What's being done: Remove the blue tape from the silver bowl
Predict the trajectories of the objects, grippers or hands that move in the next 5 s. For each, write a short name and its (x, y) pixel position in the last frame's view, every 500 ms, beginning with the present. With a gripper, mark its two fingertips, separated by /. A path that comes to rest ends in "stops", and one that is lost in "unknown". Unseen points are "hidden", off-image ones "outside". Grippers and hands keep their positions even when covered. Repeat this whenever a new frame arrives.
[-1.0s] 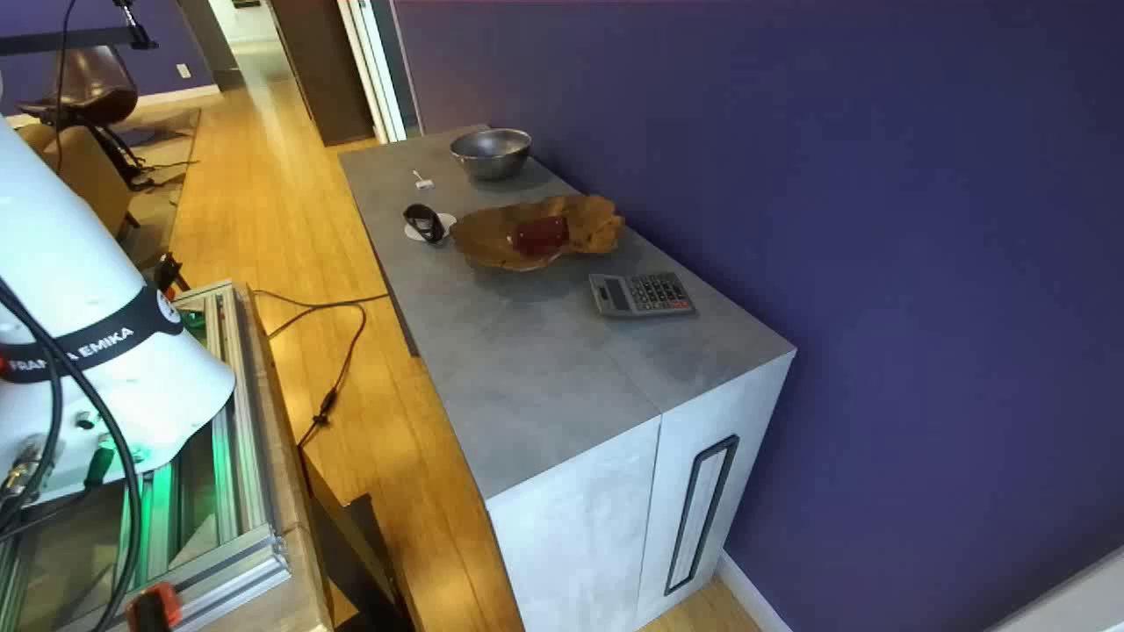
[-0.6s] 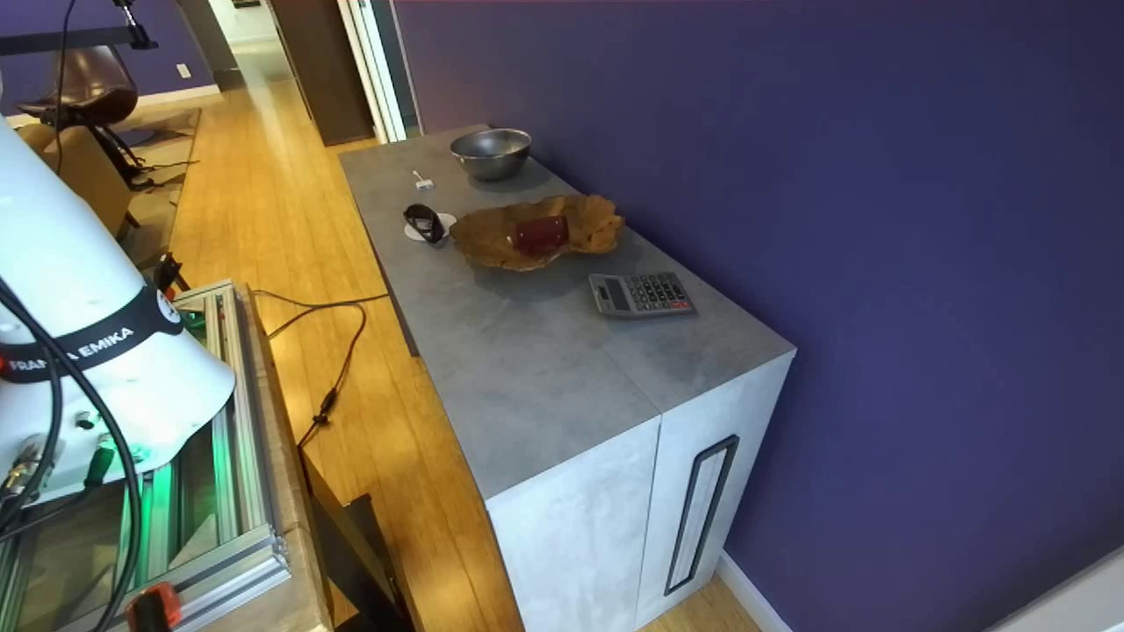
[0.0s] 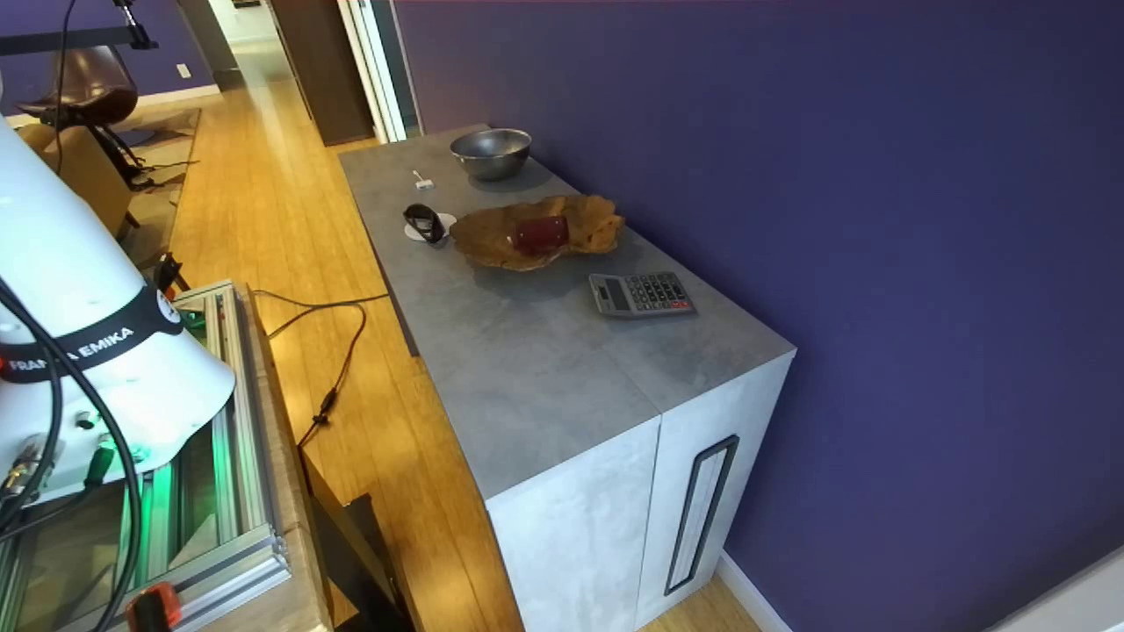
gripper: outside outside outside (425, 43)/(387, 41) (431, 47)/(394, 44) (440, 86)/(405, 81) (476, 133)/(446, 128) (494, 141)/(465, 136) (502, 153)/(477, 148) (502, 170)/(486, 167) (499, 169)/(492, 168)

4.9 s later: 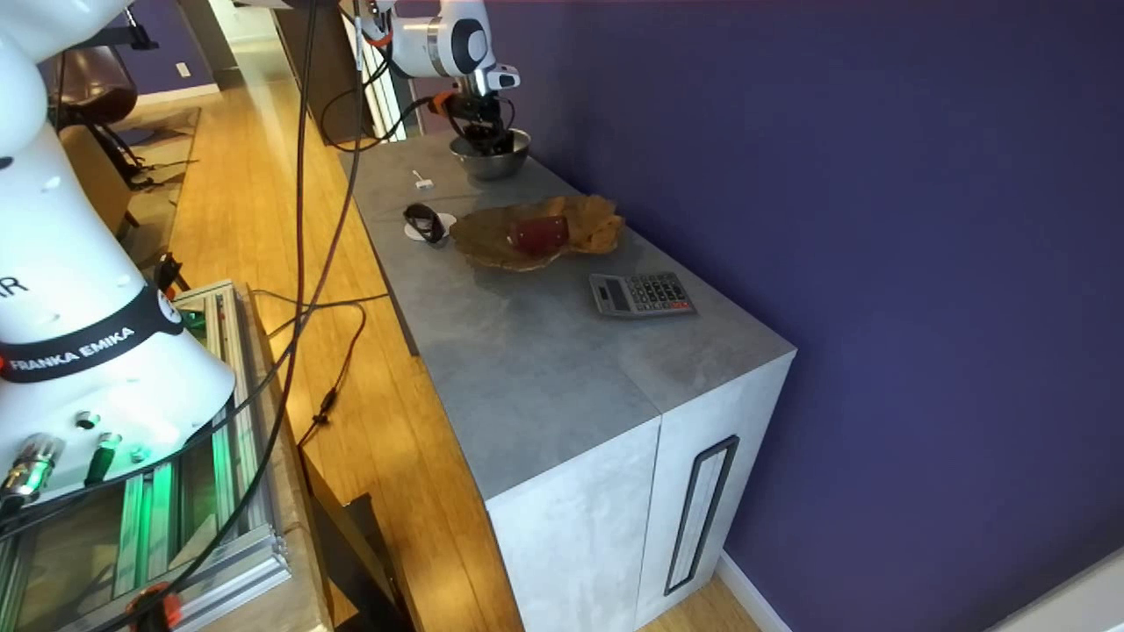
blue tape roll: hidden hidden hidden hidden hidden hidden (479, 133) (472, 132) (466, 130) (488, 160) (513, 190)
gripper: (500, 170)/(492, 168) (493, 159)/(491, 159) (499, 145)/(487, 144) (501, 164)/(474, 162) (500, 169)/(482, 167) (494, 169)/(490, 168) (499, 124)/(494, 123) (483, 113)/(479, 113) (470, 125)/(466, 125) (505, 164)/(502, 164) (522, 193)/(517, 192)

